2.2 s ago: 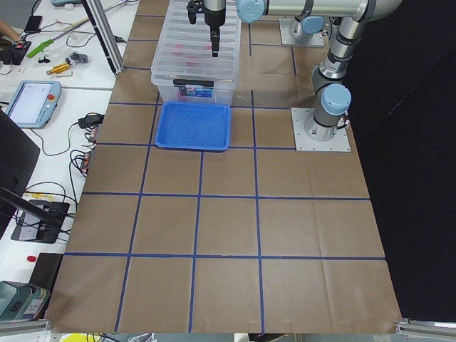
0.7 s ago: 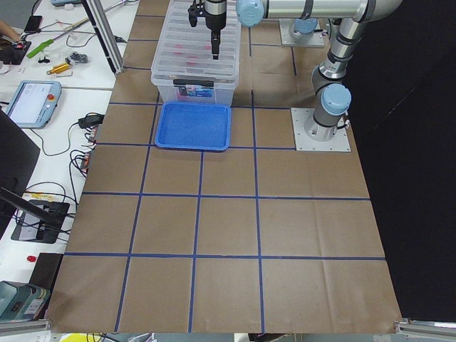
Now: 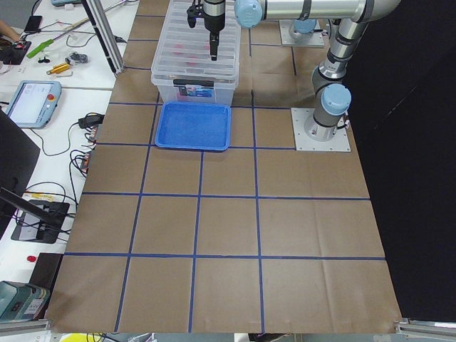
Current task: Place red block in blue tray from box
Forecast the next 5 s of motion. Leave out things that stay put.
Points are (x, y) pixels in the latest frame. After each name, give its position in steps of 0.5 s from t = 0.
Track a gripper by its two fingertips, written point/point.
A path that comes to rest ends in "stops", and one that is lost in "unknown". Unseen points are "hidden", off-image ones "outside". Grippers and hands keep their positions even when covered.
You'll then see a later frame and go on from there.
clear plastic box lid: (199, 31) (200, 28) (203, 23) (207, 16) (210, 9) (210, 6) stops
black two-finger gripper: (214, 61)/(214, 53) (213, 61)/(214, 54) (209, 63)/(216, 55) (204, 65)/(220, 57) (198, 66)/(219, 60) (194, 68)/(216, 65) (192, 71)/(212, 69) (190, 75)/(209, 74) (193, 79)/(212, 79) (197, 83)/(214, 83) (199, 82)/(209, 82)

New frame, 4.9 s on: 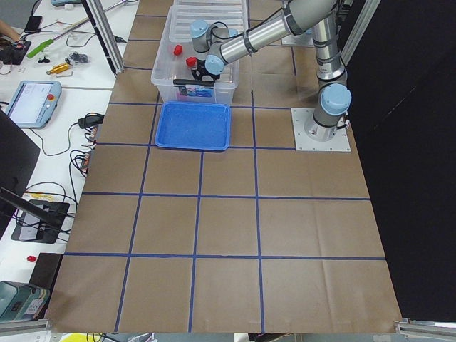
red block: hidden hidden hidden (201, 71) (197, 97) (196, 113) (196, 119) (197, 125) stops
black two-finger gripper: (199, 83)/(209, 83) (199, 75)/(208, 75) (198, 68)/(207, 67) (196, 70)/(206, 69) (193, 97)/(202, 96) (190, 111)/(201, 110) (188, 116)/(201, 115) (186, 122)/(202, 120) (187, 107)/(207, 103) (192, 90)/(212, 83) (202, 75)/(219, 64)

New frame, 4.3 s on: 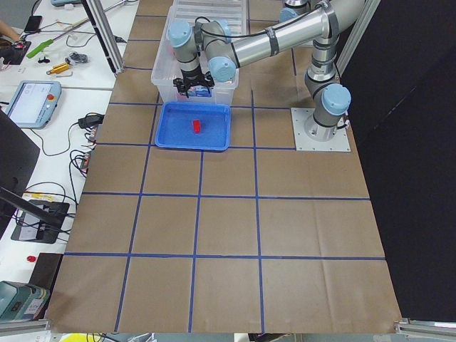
clear plastic box lid: (209, 5) (207, 8) (204, 10) (202, 15) (201, 20) (200, 26) (199, 30) (199, 32) stops
black two-finger gripper: (187, 98)/(209, 93) (198, 82)/(216, 73) (208, 67)/(222, 54) (213, 61)/(224, 47) (215, 59)/(222, 48) (218, 58)/(221, 49) stops

